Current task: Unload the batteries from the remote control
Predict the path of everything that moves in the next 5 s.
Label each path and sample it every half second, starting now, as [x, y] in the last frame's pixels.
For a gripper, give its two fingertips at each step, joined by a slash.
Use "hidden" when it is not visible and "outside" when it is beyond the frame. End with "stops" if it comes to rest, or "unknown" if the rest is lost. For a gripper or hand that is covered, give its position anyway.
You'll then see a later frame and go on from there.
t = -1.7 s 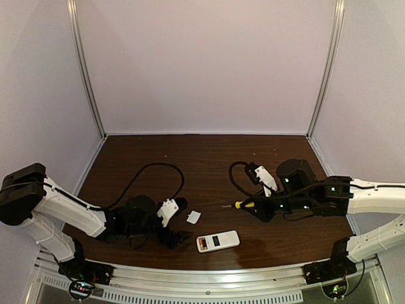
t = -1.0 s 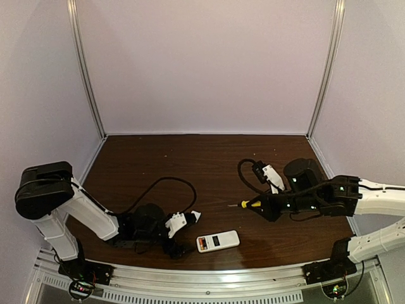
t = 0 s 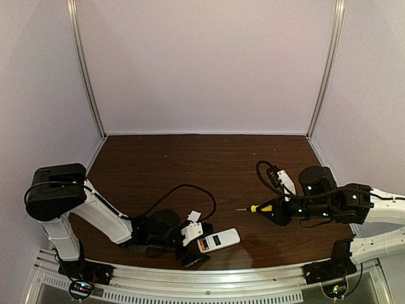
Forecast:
white remote control: [219, 241] [220, 239] [220, 236] [219, 230] [217, 224] [214, 225] [214, 230] [214, 231] [213, 231] [213, 231] [221, 231]
yellow-handled screwdriver: [257, 208] [258, 210] [258, 210] [257, 210] [256, 208] [253, 205] [245, 209] [232, 220] [221, 227] [217, 228] [227, 221]
dark purple battery: [205, 244] [207, 243] [208, 243] hidden hidden hidden [201, 234] [200, 235] [200, 235] [200, 235] [208, 234]
orange battery: [202, 244] [203, 244] [204, 243] hidden hidden hidden [198, 235] [197, 236] [197, 236] [197, 236] [205, 234]
left gripper: [213, 229]/[211, 258] [216, 230]/[212, 253] [218, 230]/[214, 247] [219, 227]/[214, 240] [216, 224]/[212, 235] [210, 223]/[206, 237] [207, 226]/[203, 242] [206, 227]/[202, 243] [205, 227]/[202, 243] [205, 227]/[202, 243] [214, 224]/[211, 242]
right gripper: [257, 206]/[257, 211] [258, 207]/[258, 212] [258, 208]/[258, 213] [257, 208]/[257, 212] [256, 206]/[256, 210] [253, 203]/[253, 207] [245, 207]/[245, 212] [232, 217]/[232, 222] [221, 225]/[222, 230] [216, 225]/[217, 230] [227, 219]/[227, 224]

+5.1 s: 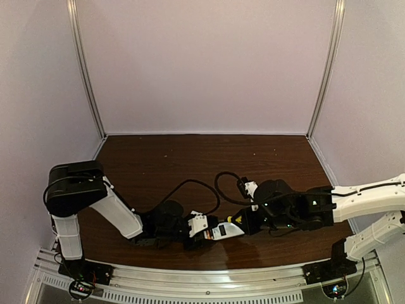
white remote control: [224, 231] [225, 230] [225, 231] [225, 231] [225, 231] [225, 230] [225, 229] [225, 223] [224, 217] [224, 212] [224, 212]
yellow-handled screwdriver: [232, 219] [244, 215] [245, 214] [247, 212] [248, 212] [246, 213] [243, 216] [237, 220] [228, 220] [226, 219] [226, 216]
left gripper: [218, 223]/[214, 241] [219, 222]/[214, 241] [210, 221]/[209, 247] [209, 220]/[210, 247] [211, 218]/[213, 244] [213, 219]/[214, 242] [213, 222]/[213, 241] [213, 221]/[212, 236] [213, 219]/[212, 231] [214, 214]/[212, 227] [215, 213]/[213, 227]
right gripper: [232, 217]/[232, 222] [244, 213]/[244, 218] [245, 212]/[245, 217] [247, 210]/[247, 215] [248, 210]/[248, 214] [246, 211]/[246, 216] [243, 215]/[243, 219] [237, 218]/[237, 222] [228, 219]/[228, 223] [226, 217]/[226, 221] [226, 214]/[226, 218]

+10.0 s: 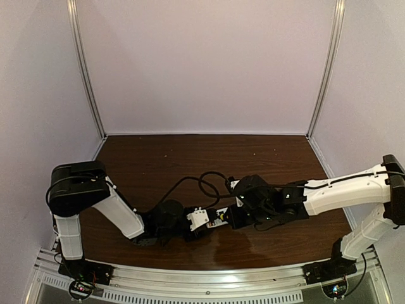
yellow-handled screwdriver: [223, 217] [223, 218] [228, 217] [229, 216] [230, 216] [232, 217] [233, 218] [232, 217] [232, 215] stops
right gripper: [223, 215]/[223, 220] [223, 216]/[223, 220] [228, 215]/[228, 220] [229, 214]/[229, 219] [230, 214]/[230, 219] [231, 215]/[232, 220] [232, 216]/[233, 221] [232, 216]/[232, 220] [231, 213]/[232, 218] stops

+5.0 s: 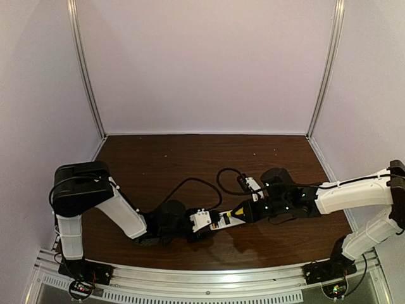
white remote control: [228, 219] [229, 219] [229, 220] [230, 220] [230, 220] [230, 220] [229, 219] [228, 219] [223, 216] [219, 211] [218, 211]
yellow-handled screwdriver: [231, 214] [234, 214] [234, 215] [234, 217] [234, 220] [235, 220] [236, 219] [238, 215] [242, 207] [247, 199] [244, 192]
dark purple battery: [216, 224] [217, 224] [218, 224] [218, 224] [218, 224] [224, 228] [232, 233] [237, 236] stops
orange battery: [213, 224] [214, 224] [214, 225] [215, 225] [215, 225] [215, 225] [216, 225] [215, 224] [209, 222] [204, 218] [202, 217]
left gripper: [220, 217]/[217, 232] [220, 217]/[218, 232] [220, 217]/[218, 232] [221, 217]/[218, 233] [221, 217]/[218, 233] [221, 217]/[218, 233] [220, 216]/[218, 233] [219, 216]/[216, 232] [211, 215]/[209, 230] [204, 210]/[204, 226] [202, 207]/[203, 225]
right gripper: [231, 212]/[232, 216] [234, 212]/[234, 216] [233, 213]/[234, 218] [233, 215]/[234, 220] [234, 218]/[234, 223] [234, 218]/[235, 223] [235, 217]/[236, 221] [237, 213]/[238, 218] [242, 205]/[242, 209] [247, 197]/[246, 202] [244, 190]/[243, 195]

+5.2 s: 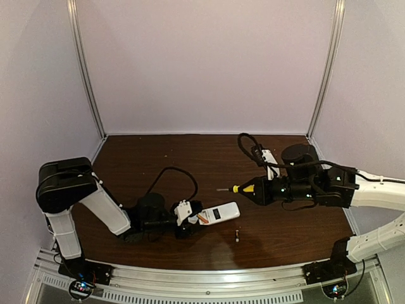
white remote control: [219, 213] [219, 217] [218, 220] stops
yellow-handled screwdriver: [239, 189] [230, 205] [222, 217] [219, 221] [218, 219] [219, 217] [220, 220] stops
right gripper: [239, 187]/[239, 191] [230, 203]/[230, 207] [221, 215]/[222, 220] [218, 219]/[219, 223] [218, 218]/[218, 222] [219, 215]/[220, 220] [220, 219]/[220, 223] stops

